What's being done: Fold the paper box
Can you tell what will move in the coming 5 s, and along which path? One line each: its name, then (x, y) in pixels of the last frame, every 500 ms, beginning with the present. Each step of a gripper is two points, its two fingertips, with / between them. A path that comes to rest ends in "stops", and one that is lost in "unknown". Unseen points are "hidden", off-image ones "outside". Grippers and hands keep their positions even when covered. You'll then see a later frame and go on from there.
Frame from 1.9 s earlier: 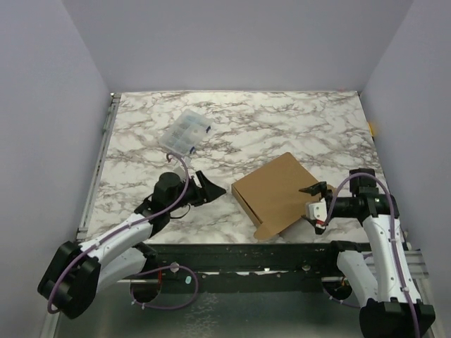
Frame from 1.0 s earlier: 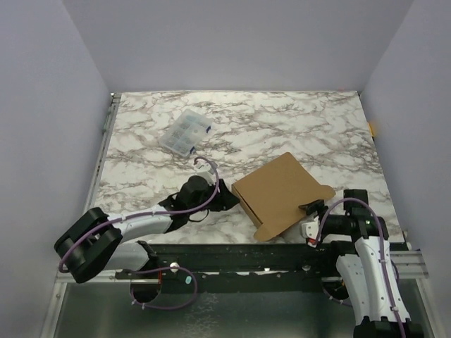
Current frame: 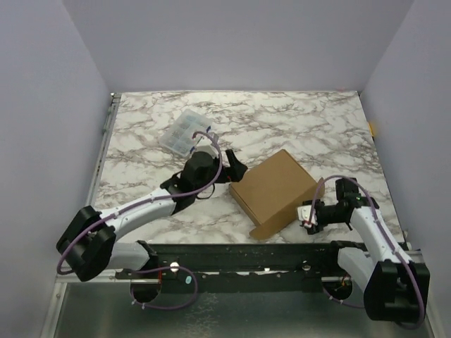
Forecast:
brown cardboard box: (275, 192) (273, 192) (267, 190) (263, 189) (266, 187) (273, 184) (278, 177) (279, 169) (277, 164) (275, 160) (274, 164)
robot's left gripper: (226, 168)/(247, 168) (238, 175)/(253, 182) (235, 181)/(246, 183) (225, 187)/(233, 185) (228, 188)/(235, 184) (236, 189)/(242, 186) (246, 193)/(252, 190) (249, 189)/(256, 184) (249, 179)/(257, 173) (239, 173)/(248, 168) (238, 175)/(249, 172)
robot's right gripper: (300, 224)/(298, 209) (301, 203)/(305, 185) (323, 178)/(336, 174) (302, 172)/(307, 176) (289, 175)/(291, 186) (286, 171)/(290, 181) (286, 166)/(292, 170) (287, 155)/(293, 156) (287, 142)/(293, 140) (283, 136)/(293, 132) (291, 154)/(304, 153)

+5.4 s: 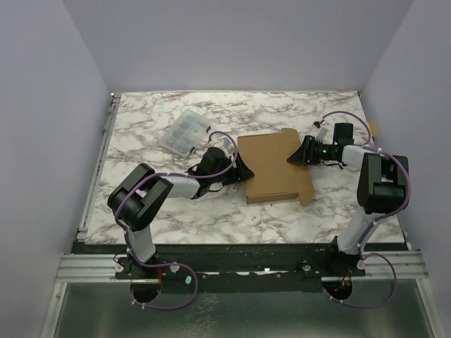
brown cardboard box: (274, 167) (278, 168) (282, 170) (284, 171) (284, 169) (280, 167) (277, 165) (271, 170) (260, 184) (258, 191) (260, 193)
robot's left gripper: (240, 177)/(253, 174) (237, 178)/(249, 172) (243, 177)/(253, 169) (251, 179)/(261, 172) (261, 178)/(267, 172) (249, 154)/(260, 156) (232, 126)/(244, 139) (250, 183)/(247, 195) (248, 190)/(245, 200) (251, 199)/(260, 223) (237, 239)/(251, 249)
robot's right gripper: (288, 161)/(295, 162) (291, 163)/(294, 164) (299, 167)/(300, 168) (301, 168)/(301, 169) (301, 167)/(301, 171) (312, 155)/(318, 160) (323, 147)/(330, 149) (326, 147)/(334, 150) (329, 148)/(336, 151) (313, 155)/(322, 152) (277, 148)/(282, 137)

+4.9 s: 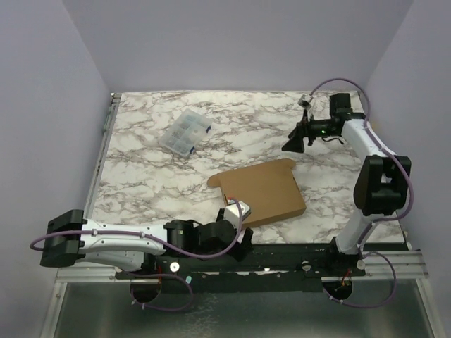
brown cardboard box: (260, 193) (264, 190) (261, 183) (268, 178) (268, 178) (266, 179) (262, 178) (257, 176) (254, 174) (254, 171) (254, 167)
robot's left gripper: (237, 234)/(253, 247) (242, 228)/(247, 226) (231, 172)/(236, 169) (235, 153)/(244, 151) (261, 136)/(273, 141) (271, 153)/(281, 160) (253, 150)/(266, 156) (210, 156)/(227, 156) (206, 184)/(221, 178) (219, 189)/(231, 184) (219, 173)/(235, 172)
robot's right gripper: (282, 149)/(288, 138) (273, 158)/(274, 157) (282, 179)/(282, 178) (296, 171)/(302, 170) (316, 162)/(324, 163) (313, 156)/(320, 158) (303, 168)/(310, 158) (279, 228)/(274, 208) (267, 229)/(262, 214) (268, 211)/(268, 207) (278, 203)/(278, 202)

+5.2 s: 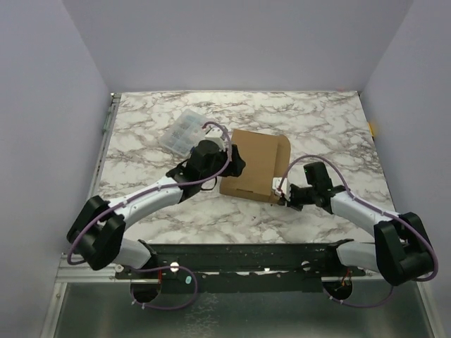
brown cardboard box: (254, 166) (254, 166) (256, 165) (257, 164) (259, 164) (260, 164) (259, 163) (258, 162) (257, 161) (261, 160) (262, 158)
robot's left gripper: (228, 161)/(244, 163) (226, 167)/(243, 173) (227, 166)/(243, 172) (230, 164)/(246, 169) (235, 163)/(250, 167) (242, 165)/(257, 169) (243, 165)/(259, 169) (219, 169)/(235, 169) (219, 176)/(234, 176) (221, 174)/(235, 174) (222, 173)/(236, 172)

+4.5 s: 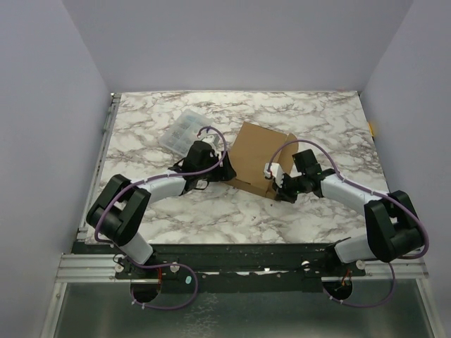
brown cardboard box: (261, 160) (262, 158) (263, 158) (264, 156) (264, 156) (262, 156) (261, 156) (261, 153) (255, 151) (253, 158) (253, 159)
robot's left gripper: (221, 174)/(235, 174) (222, 173)/(236, 172) (223, 171)/(237, 171) (225, 170)/(239, 171) (225, 170)/(239, 170) (215, 162)/(231, 164) (208, 177)/(215, 176) (229, 177)/(235, 175) (211, 152)/(218, 151) (213, 133)/(221, 134) (188, 157)/(205, 153)
robot's right gripper: (275, 198)/(275, 198) (274, 196)/(274, 196) (273, 196)/(273, 196) (269, 191)/(269, 191) (268, 195)/(273, 182) (312, 145)/(316, 142) (299, 118)/(300, 118) (286, 137)/(287, 137) (286, 159)/(286, 159) (286, 182)/(289, 178) (294, 134)/(305, 125)

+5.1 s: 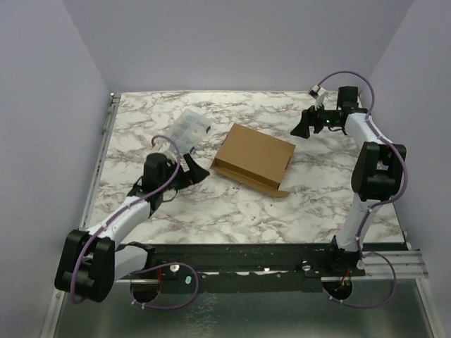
brown cardboard box: (253, 159) (253, 159) (249, 165) (245, 170) (245, 170) (245, 170) (245, 170) (245, 170) (242, 169) stops
robot's left gripper: (193, 176)/(209, 171) (219, 192)/(226, 187) (216, 177)/(221, 173) (202, 162)/(219, 161) (227, 187)/(239, 210) (234, 207)/(235, 225) (237, 212)/(238, 223) (242, 211)/(243, 217) (243, 211)/(243, 211) stops
robot's right gripper: (291, 133)/(301, 125) (285, 152)/(291, 149) (284, 163)/(291, 162) (279, 174)/(288, 171) (284, 184)/(285, 163) (277, 182)/(276, 159) (276, 182)/(274, 161) (276, 182)/(274, 161) (269, 185)/(267, 165) (258, 192)/(257, 173) (261, 198)/(255, 177)

